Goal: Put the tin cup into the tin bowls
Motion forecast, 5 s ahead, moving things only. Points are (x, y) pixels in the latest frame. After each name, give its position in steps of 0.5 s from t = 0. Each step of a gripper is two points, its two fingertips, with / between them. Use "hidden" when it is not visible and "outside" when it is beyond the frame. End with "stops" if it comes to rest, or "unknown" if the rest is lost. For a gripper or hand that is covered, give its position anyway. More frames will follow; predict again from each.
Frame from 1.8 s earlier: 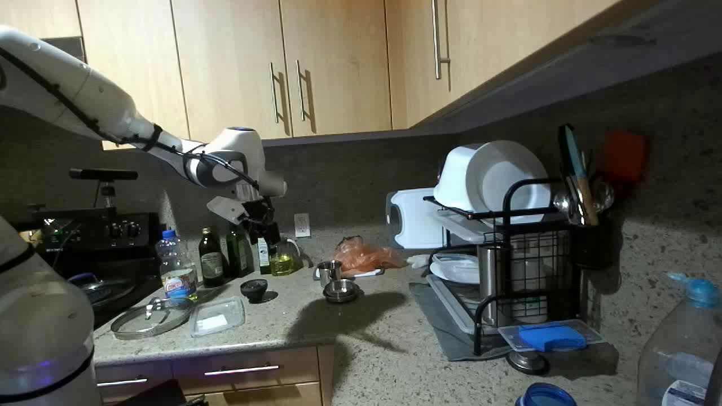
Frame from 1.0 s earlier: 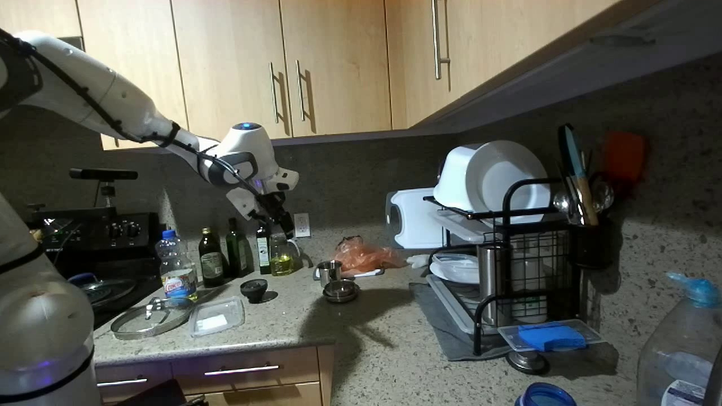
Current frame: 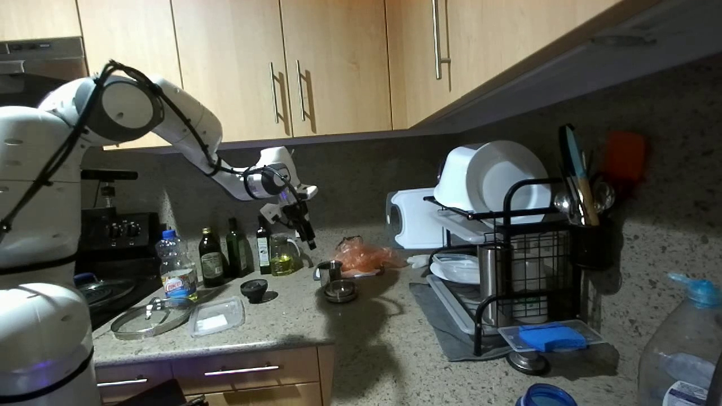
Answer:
gripper: (314, 246)/(305, 239) (316, 257)/(308, 249) (323, 259)/(316, 250) (332, 268)/(326, 258) (336, 269)/(330, 259) (336, 271)/(330, 263) (338, 272)/(333, 265) (338, 270)/(336, 267) (338, 268)/(338, 267) (340, 268)/(337, 264) (341, 268)/(335, 260)

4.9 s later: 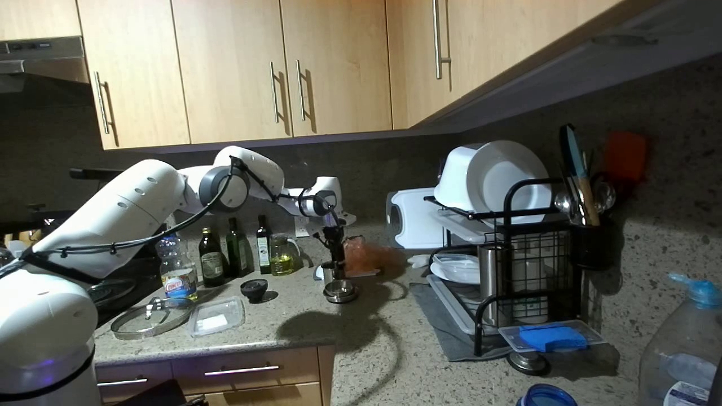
tin cup: (333, 273) (333, 273) (333, 273) (333, 273) (333, 273) (333, 273) (333, 272) (335, 269) (333, 258) (324, 265) (319, 271)
gripper: (341, 268)/(335, 260) (342, 269)/(336, 261) (342, 272)/(336, 264) (342, 273)/(336, 265) (342, 274)/(336, 266) (342, 276)/(337, 271) (340, 273)/(340, 272) (341, 267)/(341, 266) (338, 257)/(338, 257) (328, 263)/(328, 262) (315, 272)/(316, 271)

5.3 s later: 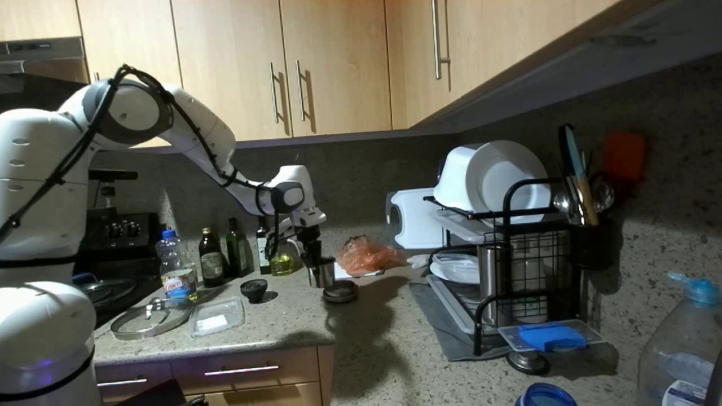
tin cup: (320, 273) (329, 270) (335, 268) (340, 268) (340, 270) (339, 270) (336, 271) (333, 273) (334, 275) (335, 280) (334, 285)
gripper: (318, 273)/(318, 272) (325, 271)/(326, 270) (334, 266)/(334, 265) (339, 271)/(339, 270) (338, 271)/(338, 270) (337, 271)/(338, 270) (333, 272)/(333, 271) (331, 274)/(332, 273) (332, 276)/(332, 275) (332, 284)/(332, 283) (331, 288)/(333, 285)

